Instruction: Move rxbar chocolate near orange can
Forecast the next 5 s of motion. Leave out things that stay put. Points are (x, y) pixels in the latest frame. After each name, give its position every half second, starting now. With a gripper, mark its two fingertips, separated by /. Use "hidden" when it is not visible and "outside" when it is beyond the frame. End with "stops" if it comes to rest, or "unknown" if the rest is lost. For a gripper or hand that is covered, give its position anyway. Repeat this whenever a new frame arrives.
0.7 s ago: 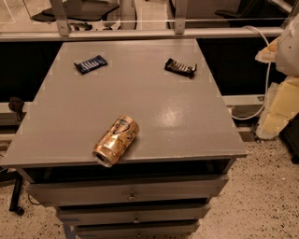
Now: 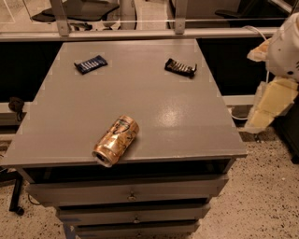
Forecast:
robot gripper: (249, 129)/(249, 56) (229, 111)/(235, 51) (208, 94)/(222, 45) (193, 81)/(212, 42) (189, 78)/(210, 45) (185, 77)/(208, 48) (184, 76)/(201, 55) (186, 72)/(193, 62) (188, 69)/(191, 64) (187, 68)/(189, 65) (184, 71)/(186, 67)

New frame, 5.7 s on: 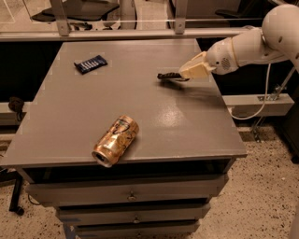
black chocolate rxbar: (173, 77) (169, 84) (165, 91) (166, 96) (168, 102) (164, 111) (159, 116) (156, 120) (156, 122) (157, 125) (159, 128)
robot gripper: (180, 74)/(181, 70) (177, 80)/(178, 77) (174, 87)/(175, 83) (175, 92)/(176, 88) (178, 98)/(178, 93) (173, 108)/(174, 104) (170, 115)/(170, 110) (166, 119)/(167, 114) (166, 121)/(166, 116) (166, 126)/(166, 113) (176, 132)/(173, 101)

